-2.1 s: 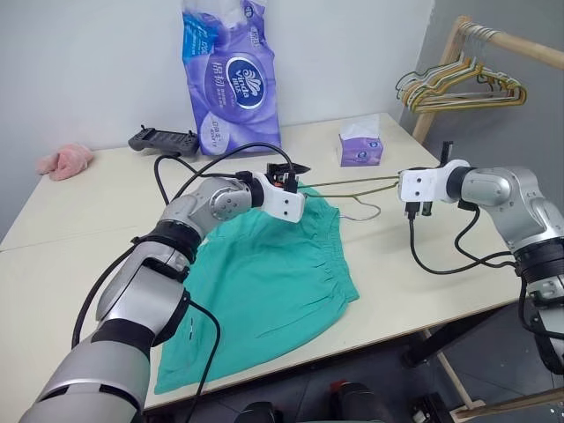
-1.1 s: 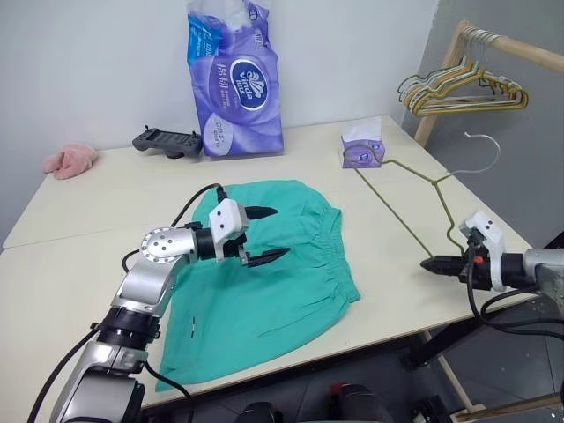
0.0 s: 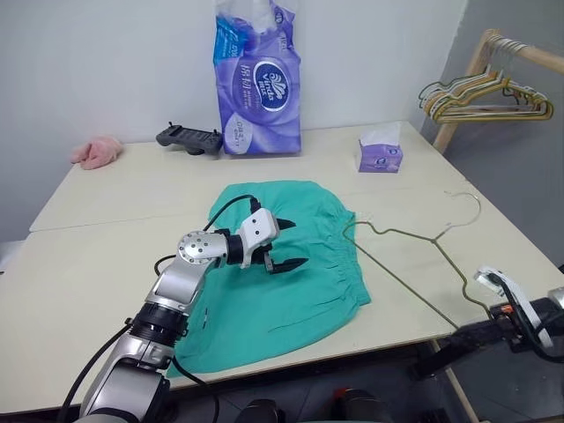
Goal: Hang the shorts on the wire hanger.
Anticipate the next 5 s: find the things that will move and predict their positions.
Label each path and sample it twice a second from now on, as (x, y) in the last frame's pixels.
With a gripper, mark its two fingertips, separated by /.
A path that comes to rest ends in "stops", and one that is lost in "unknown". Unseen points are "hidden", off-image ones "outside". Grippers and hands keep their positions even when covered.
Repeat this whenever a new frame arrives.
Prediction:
teal green shorts: (270, 276) (266, 277) (267, 276) (268, 274) (273, 268) (276, 263) (276, 264) (280, 264) (275, 266) stops
olive green wire hanger: (420, 260) (423, 272) (412, 274) (400, 275) (391, 267) (383, 259) (379, 261) (384, 252) (380, 261) stops
left gripper: (296, 225)/(309, 259) (273, 245)/(285, 278) (269, 244)/(282, 278) (269, 240)/(282, 274) (268, 237)/(282, 271) (268, 237)/(281, 271) (268, 237)/(280, 271) (266, 236)/(277, 272) (259, 253)/(267, 290) (256, 263)/(260, 300) (265, 255)/(268, 291)
right gripper: (443, 338)/(444, 342) (443, 345)/(444, 349) (438, 348)/(439, 351) (428, 351)/(429, 354) (410, 335)/(411, 338) (396, 323)/(397, 326) (395, 327)/(396, 330) (397, 313)/(398, 316) (399, 326)/(400, 329) (397, 319)/(398, 323) (394, 318)/(395, 321)

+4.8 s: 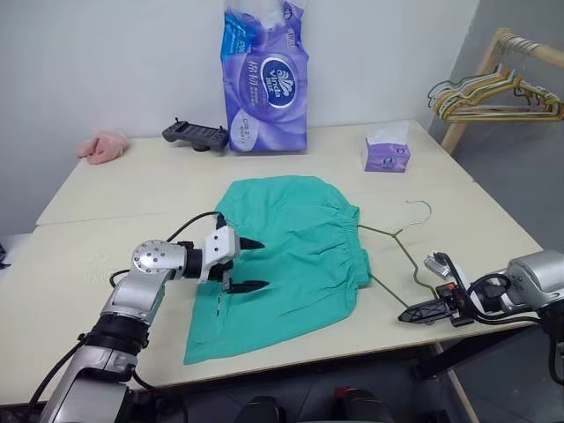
teal green shorts: (275, 266) (272, 267) (281, 259) (275, 265) (271, 267) (269, 268) (270, 266) (275, 259) (275, 255) (274, 258) (272, 259)
olive green wire hanger: (382, 256) (378, 259) (385, 247) (388, 235) (376, 237) (366, 221) (363, 207) (369, 192) (354, 178) (338, 177) (330, 174)
left gripper: (265, 247)/(270, 283) (264, 266)/(264, 304) (258, 262)/(257, 301) (260, 294)/(250, 338) (255, 298)/(243, 342) (252, 300)/(240, 344) (251, 289)/(242, 333) (252, 225)/(255, 265) (252, 143)/(263, 183) (271, 140)/(273, 181) (281, 152)/(278, 189)
right gripper: (397, 317)/(398, 320) (389, 318)/(389, 322) (391, 303)/(391, 306) (390, 290)/(391, 293) (383, 293)/(384, 296) (372, 275)/(373, 279) (367, 260)/(368, 263) (380, 248)/(380, 250) (376, 232)/(377, 234) (375, 219)/(375, 222) (374, 208)/(374, 212)

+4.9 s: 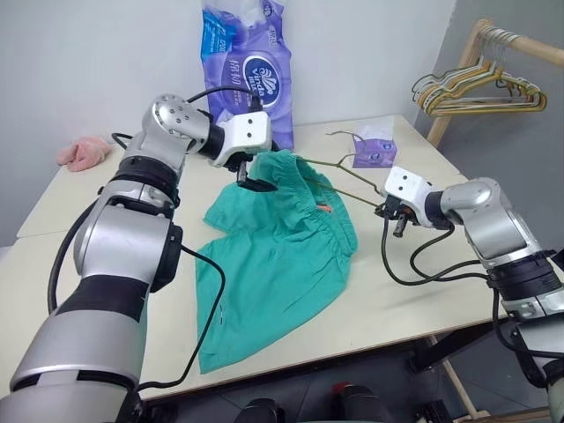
teal green shorts: (272, 259) (269, 260) (267, 261) (266, 261) (265, 263) (260, 257) (256, 258) (253, 259) (263, 261) (299, 271) (302, 271)
olive green wire hanger: (332, 174) (323, 174) (319, 174) (317, 175) (316, 174) (293, 150) (287, 151) (281, 152) (283, 161) (289, 191) (291, 210)
left gripper: (280, 151)/(278, 189) (284, 159)/(281, 193) (285, 175)/(284, 183) (283, 178)/(282, 182) (281, 180)/(280, 183) (259, 177)/(259, 181) (256, 180)/(256, 184) (254, 183)/(254, 187) (255, 192)/(255, 196) (259, 222)/(259, 226) (261, 232)/(260, 235)
right gripper: (375, 210)/(375, 213) (372, 203)/(372, 207) (372, 199)/(372, 203) (374, 194)/(374, 197) (386, 187)/(375, 226) (362, 214)/(340, 239) (335, 222)/(322, 237) (308, 230)/(304, 234) (328, 228)/(327, 231) (377, 227)/(376, 230) (380, 228)/(379, 232)

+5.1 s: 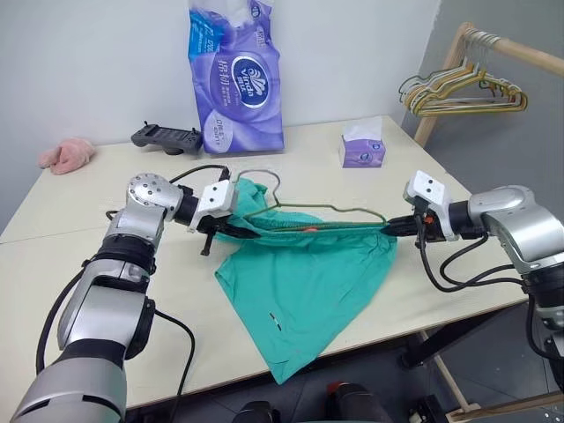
teal green shorts: (302, 271) (305, 273) (304, 271) (300, 271) (303, 265) (306, 263) (307, 263) (307, 263) (305, 262) (304, 262) (311, 257)
olive green wire hanger: (292, 214) (293, 219) (290, 217) (288, 211) (288, 209) (289, 209) (290, 209) (291, 209) (292, 208) (295, 204) (307, 199)
left gripper: (261, 234)/(260, 237) (258, 226)/(257, 229) (255, 226)/(254, 228) (252, 222)/(251, 225) (253, 220)/(252, 222) (253, 219)/(253, 222) (254, 219)/(253, 221) (255, 219)/(254, 221) (256, 218)/(255, 221) (257, 215)/(256, 219) (244, 192)/(242, 223)
right gripper: (381, 228)/(380, 232) (387, 239)/(386, 242) (382, 226)/(382, 230) (355, 217)/(354, 220) (346, 210)/(345, 222) (352, 209)/(351, 236) (352, 207)/(349, 238) (344, 211)/(342, 242) (343, 210)/(341, 233) (344, 212)/(344, 219) (354, 215)/(354, 219)

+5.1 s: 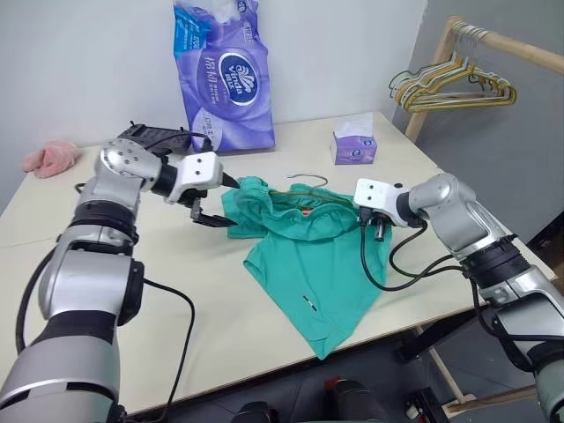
teal green shorts: (313, 256) (323, 249) (363, 243) (445, 235) (515, 254) (538, 282) (542, 281) (542, 286) (542, 287) (541, 299) (539, 310)
olive green wire hanger: (310, 197) (329, 186) (395, 177) (506, 175) hidden hidden hidden hidden hidden hidden hidden
left gripper: (241, 187)/(239, 224) (241, 174)/(247, 211) (260, 212)/(276, 245) (305, 214)/(323, 249) (344, 210)/(359, 252) (368, 210)/(381, 255) (367, 210)/(380, 256) (363, 213)/(377, 259) (365, 213)/(378, 259) stops
right gripper: (357, 216)/(357, 219) (373, 216)/(373, 220) (416, 232)/(416, 236) (494, 253)/(494, 256) outside outside outside outside outside outside outside

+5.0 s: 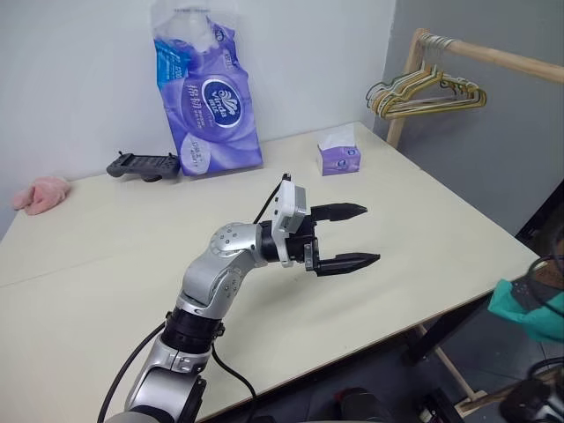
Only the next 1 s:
teal green shorts: (539, 310) (526, 299) (531, 295)
left gripper: (368, 210)/(381, 256) (353, 205)/(369, 246) (285, 185)/(316, 204)
right gripper: outside (497, 216)/(458, 228) (426, 190)/(389, 198)

